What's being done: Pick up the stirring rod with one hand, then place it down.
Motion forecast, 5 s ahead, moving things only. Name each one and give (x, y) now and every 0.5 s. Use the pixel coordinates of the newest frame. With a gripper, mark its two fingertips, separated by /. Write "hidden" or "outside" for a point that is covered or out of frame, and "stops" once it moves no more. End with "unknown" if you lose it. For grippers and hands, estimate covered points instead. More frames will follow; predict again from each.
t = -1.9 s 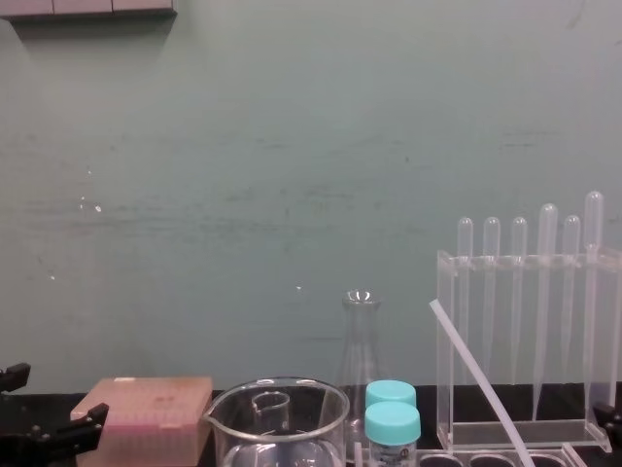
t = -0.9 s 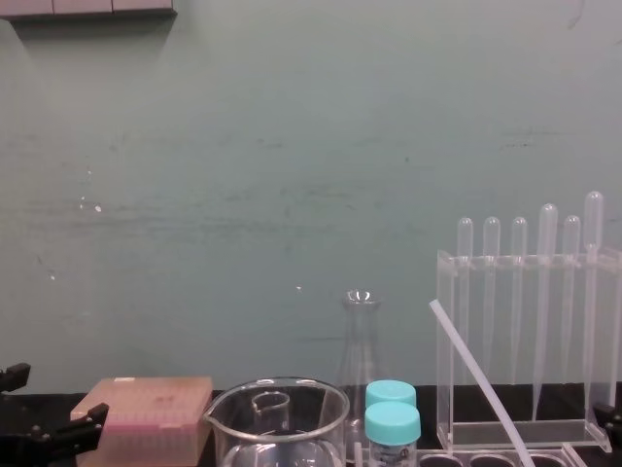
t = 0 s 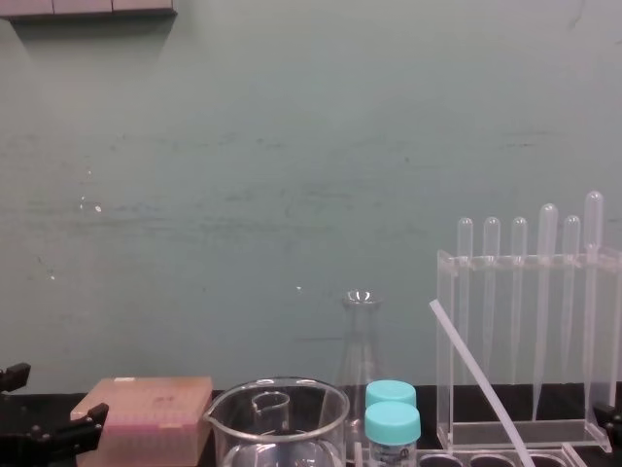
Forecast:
white translucent stirring rod: (503, 417) (503, 417) (503, 417) (503, 417) (503, 417) (503, 417) (505, 417) (506, 398) (507, 302) (527, 241) (549, 241)
right gripper: (597, 411)/(620, 375) (587, 326)/(620, 288) (521, 238)/(588, 197) (441, 296)/(503, 261) (416, 351)/(474, 319) (418, 357)/(468, 330) (429, 351)/(462, 334) (445, 324)/(459, 318) (462, 220)/(474, 213) (491, 156)/(503, 149) (513, 158)/(526, 150)

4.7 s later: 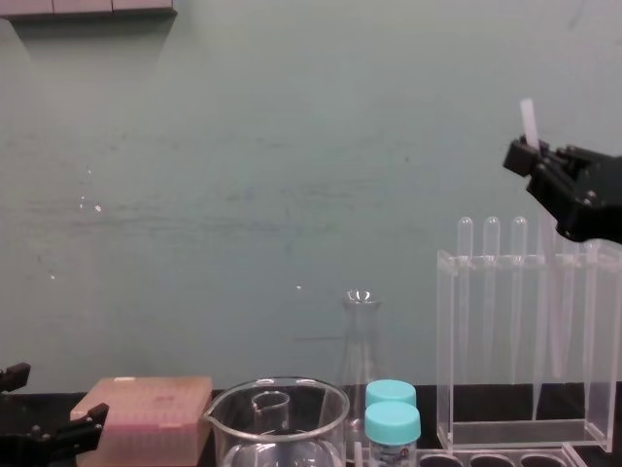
white translucent stirring rod: (547, 238) (550, 242) (549, 238) (549, 238) (549, 238) (549, 238) (549, 238) (549, 238) (547, 240) (535, 284) (518, 338)
right gripper: (511, 155)/(524, 148) (514, 160)/(527, 152) (513, 156)/(526, 148) (513, 154)/(526, 147) (513, 154)/(526, 147) (513, 154)/(526, 147) (513, 154)/(526, 147) (513, 154)/(526, 147) (510, 156)/(523, 149) (495, 198)/(507, 190) (472, 253)/(485, 245)

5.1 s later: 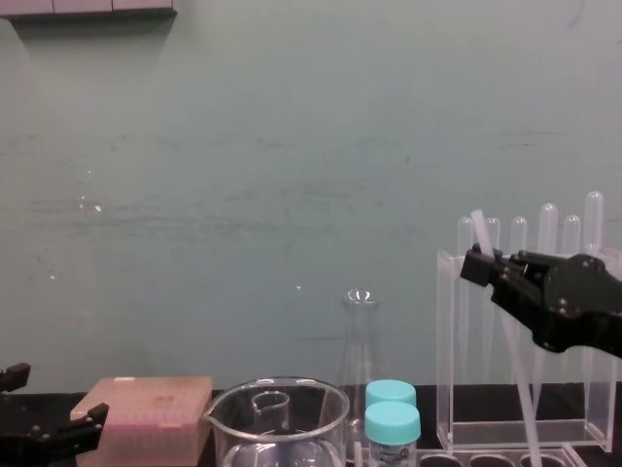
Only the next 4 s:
white translucent stirring rod: (514, 348) (511, 368) (508, 389) (505, 409) (502, 419) stops
right gripper: (467, 265)/(480, 256) (462, 286)/(476, 275) (456, 308)/(471, 294) (451, 330)/(466, 313) (440, 329)/(467, 297) (472, 293)/(519, 251) (540, 294)/(598, 251) (573, 374)/(620, 338) (573, 369)/(620, 333)

